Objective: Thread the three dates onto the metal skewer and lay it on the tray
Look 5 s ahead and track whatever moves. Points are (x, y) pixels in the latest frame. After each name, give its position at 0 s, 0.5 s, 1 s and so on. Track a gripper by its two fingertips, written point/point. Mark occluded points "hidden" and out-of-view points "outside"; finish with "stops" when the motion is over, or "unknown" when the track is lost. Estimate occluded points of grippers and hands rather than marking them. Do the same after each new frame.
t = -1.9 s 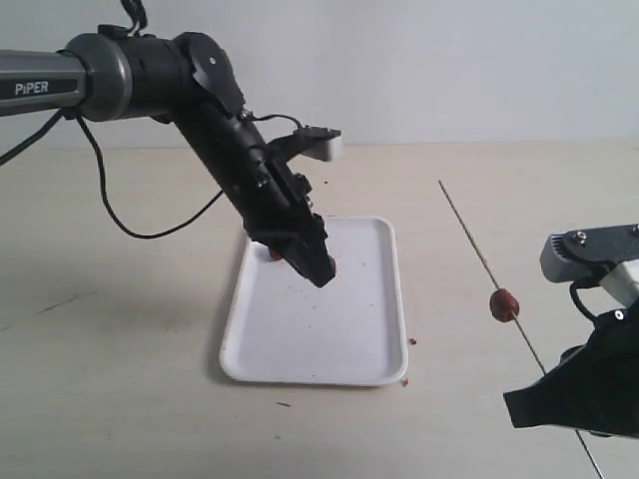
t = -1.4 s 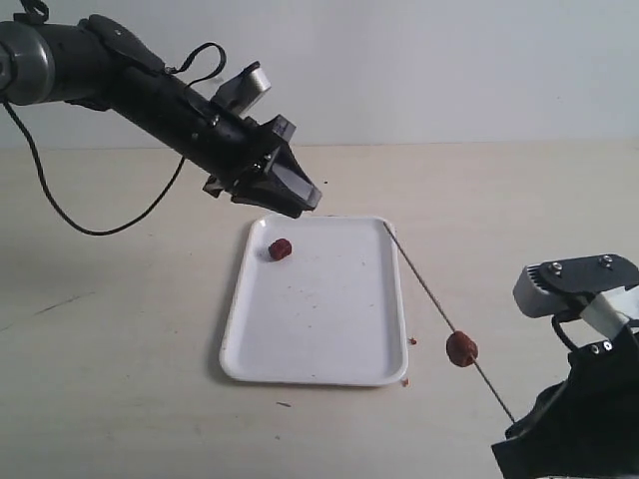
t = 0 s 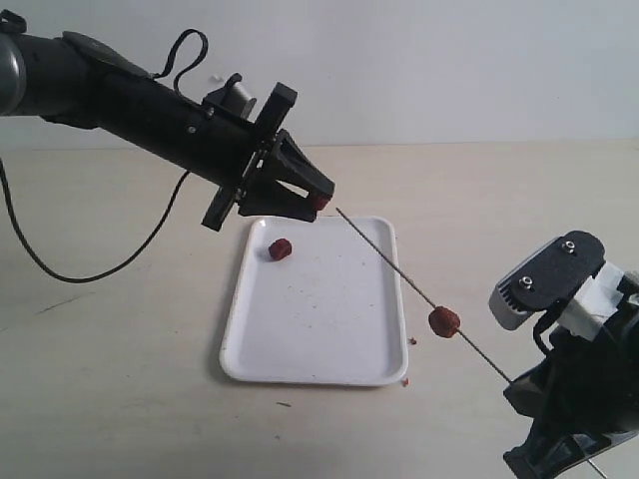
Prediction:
metal skewer: (472, 344) (458, 338) (450, 336) (451, 332) (448, 323) (440, 311) (430, 299) (428, 297) (428, 297) (427, 296) (428, 301)
red date: (444, 321) (432, 318) (425, 318) (425, 313) (421, 302) (410, 287) (400, 278) (398, 277) (398, 276) (398, 275) (398, 280)
red date: (318, 200) (311, 195) (308, 193) (309, 192) (308, 189) (308, 186) (301, 180) (299, 180) (297, 180) (295, 180) (295, 188)
robot's left gripper: (320, 220)/(339, 195) (309, 216)/(328, 191) (309, 216)/(328, 191) (309, 215)/(328, 190) (311, 214)/(329, 188) (312, 210)/(330, 185) (311, 210)/(329, 184) (311, 210)/(329, 184) (311, 210)/(329, 185) (311, 210)/(329, 185) (311, 204)/(329, 178)
robot's right gripper: (513, 400)/(514, 398) (501, 396)/(502, 394) (492, 393)/(494, 391) (491, 388)/(493, 387) (491, 388)/(492, 386) (474, 358)/(476, 356) (463, 344)/(465, 343) (463, 344)/(465, 343) (463, 342)/(465, 341) (462, 340)/(464, 338) (461, 335)/(463, 334)

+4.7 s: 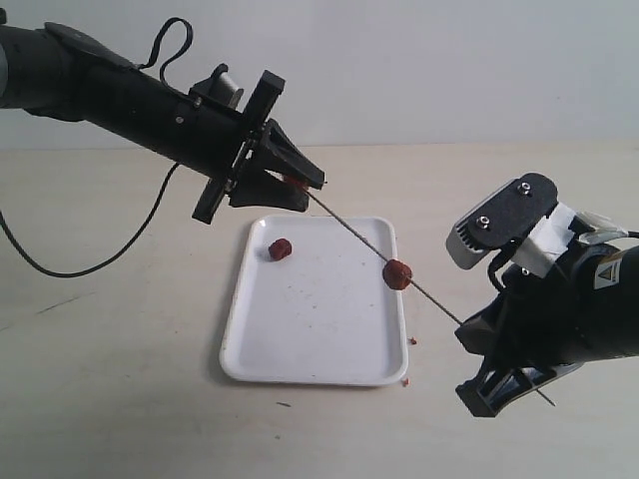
metal skewer: (427, 295) (428, 305) (429, 314) (431, 316) (432, 316) (433, 316) (433, 316) (434, 316) (435, 316) (430, 309) (416, 284)
red date: (397, 274) (398, 284) (399, 294) (400, 296) (400, 296) (400, 297) (400, 297) (400, 297) (400, 295) (399, 289) (391, 266)
red date: (295, 180) (295, 193) (295, 207) (294, 210) (292, 210) (290, 211) (290, 213) (291, 214) (297, 209) (305, 202) (311, 192)
robot's left gripper: (311, 210)/(329, 185) (299, 184)/(316, 158) (229, 149)/(243, 124) (272, 207)/(288, 185) (274, 205)/(290, 182) (275, 206)/(290, 183) (282, 214)/(298, 192) (281, 215)/(298, 193) (286, 210)/(302, 187) (301, 215)/(318, 194) (308, 207)/(309, 205)
robot's right gripper: (462, 340)/(464, 338) (461, 335)/(463, 334) (464, 353)/(466, 351) (469, 357)/(470, 356) (470, 358)/(471, 356) (470, 361)/(472, 359) (471, 361)/(472, 360) (470, 359)/(472, 358) (470, 359)/(472, 358) (465, 360)/(467, 358) (459, 335)/(460, 334)

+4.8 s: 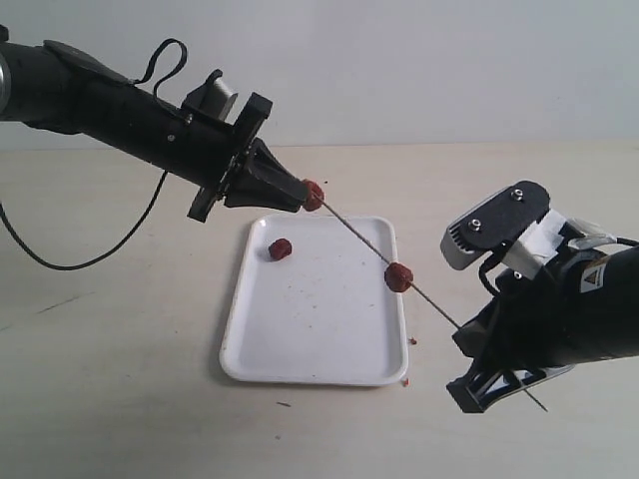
metal skewer: (425, 297) (402, 264) (408, 277) (414, 290) (424, 309) (449, 316) (456, 318) (458, 319) (458, 318) (460, 306) (464, 245)
red date: (398, 277) (380, 249) (381, 264) (383, 278) (387, 299) (410, 311) (413, 317) (414, 319) (414, 318) (414, 308) (417, 241)
red date: (310, 195) (313, 189) (314, 213) (316, 237) (321, 269) (348, 292) (355, 305) (356, 309) (356, 309) (358, 300) (357, 224)
red date: (280, 249) (280, 249) (280, 249) (280, 249) (280, 249) (280, 249) (280, 249) (280, 249) hidden hidden (303, 178)
robot's left gripper: (306, 209)/(311, 203) (308, 205)/(309, 204) (310, 205)/(311, 204) (278, 200)/(306, 163) (219, 237)/(255, 220) (251, 222)/(289, 230) (250, 237)/(288, 252) (256, 234)/(293, 252) (272, 250)/(290, 261) (305, 227)/(311, 228) (303, 173)/(308, 170)
robot's right gripper: (461, 346)/(462, 344) (442, 310)/(444, 309) (435, 301)/(436, 299) (434, 298)/(435, 297) (453, 336)/(454, 334) (471, 336)/(473, 334) (469, 331)/(471, 329) (470, 332)/(471, 330) (469, 331)/(471, 330) (468, 315)/(469, 313) (491, 261)/(493, 260)

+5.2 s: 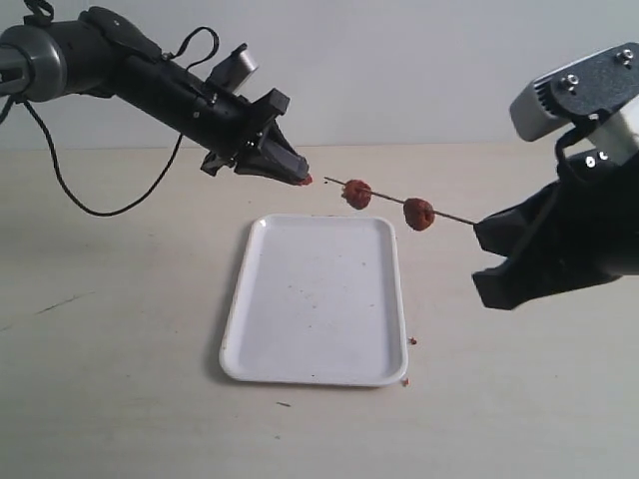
metal skewer: (465, 221) (453, 245) stops
red date: (418, 214) (404, 237) stops
red date: (356, 194) (350, 219) stops
red date: (303, 178) (303, 237) (305, 260) (316, 253) (324, 246) (326, 242) (326, 242) (326, 242) (326, 242) (323, 245) (312, 225)
robot's left gripper: (304, 181)/(309, 178) (304, 240)/(308, 237) (306, 265)/(310, 263) (317, 270)/(321, 267) (322, 268)/(325, 264) (324, 265)/(327, 262) (324, 265)/(327, 262) (324, 265)/(327, 262) (324, 264)/(327, 261) (326, 255)/(328, 251) (301, 246)/(304, 244)
robot's right gripper: (475, 237)/(478, 235) (456, 255)/(458, 255) stops

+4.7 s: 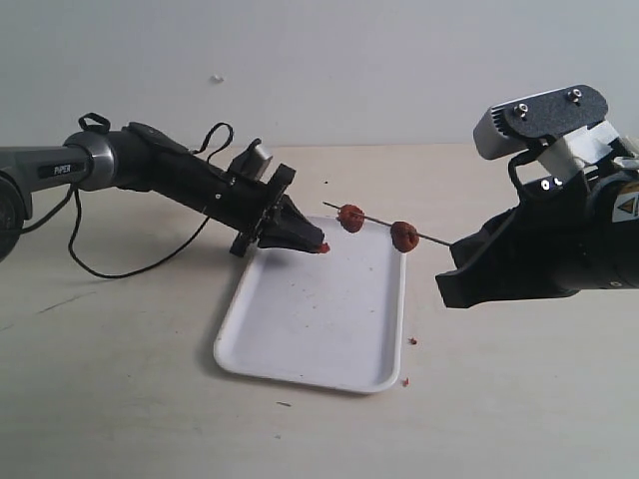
metal skewer: (453, 245) (453, 245) (453, 239) (446, 233) (443, 238) (444, 233) (444, 231) (444, 231) (444, 231) (445, 225) (446, 219)
red date: (404, 237) (404, 236) (404, 227) (393, 219) (389, 226) (390, 220) (391, 217) (391, 216) (391, 216) (392, 210) (394, 204)
red date: (350, 219) (350, 218) (352, 208) (340, 197) (334, 205) (336, 198) (338, 195) (339, 195) (340, 195) (340, 188) (342, 182)
red date: (321, 246) (305, 211) (296, 184) (307, 183) (311, 181) (317, 174) (320, 170) (321, 168) (323, 165) (324, 160) (320, 155)
robot's left gripper: (320, 251)/(323, 248) (292, 221)/(296, 218) (296, 184)/(299, 179) (305, 185)/(308, 179) (310, 186)/(313, 181) (318, 176)/(321, 171) (320, 172)/(324, 164) (322, 168)/(325, 160) (322, 168)/(325, 160) (324, 163)/(328, 154) (320, 171)/(332, 143)
robot's right gripper: (456, 256)/(458, 255) (456, 256)/(458, 255) (454, 243)/(456, 242) (441, 240)/(443, 240) (437, 244)/(439, 243) (437, 243)/(439, 243) (438, 236)/(440, 236) (436, 238)/(438, 238) (436, 239)/(438, 238) (438, 231)/(440, 231) (439, 227)/(441, 227)

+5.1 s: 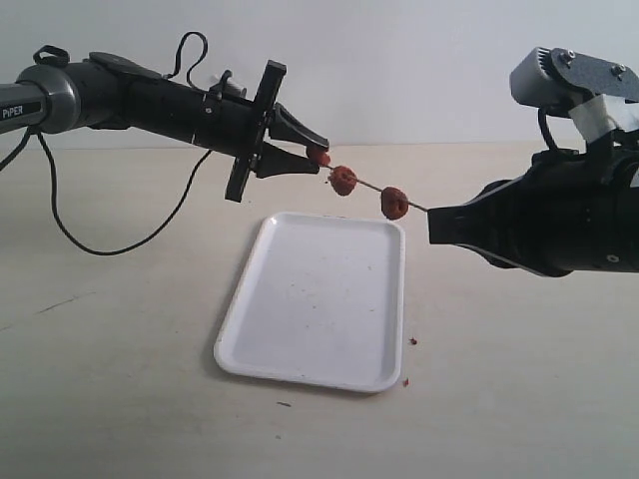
metal skewer: (446, 218) (446, 214) (444, 215) (457, 195) (452, 204) stops
red date: (394, 203) (394, 198) (395, 197) (403, 180) (398, 187) stops
red date: (342, 181) (343, 176) (347, 172) (352, 162) (345, 165) (342, 164) (346, 164) (348, 163) stops
red date: (318, 155) (323, 156) (324, 148) (329, 146) stops
robot's left gripper: (321, 170)/(332, 145) (323, 164)/(330, 148) (325, 160)/(331, 144) (328, 156)/(334, 140) (331, 151)/(336, 133) (331, 151)/(336, 133) (331, 151)/(336, 133) (330, 150)/(335, 133) (332, 151)/(337, 134) (336, 152)/(342, 135) (337, 152)/(342, 135)
robot's right gripper: (439, 227)/(441, 227) (439, 221)/(442, 221) (436, 228)/(438, 228) (447, 197)/(449, 197) (443, 215)/(445, 215) (443, 212)/(445, 212) (444, 216)/(446, 216) (446, 210)/(448, 210) stops

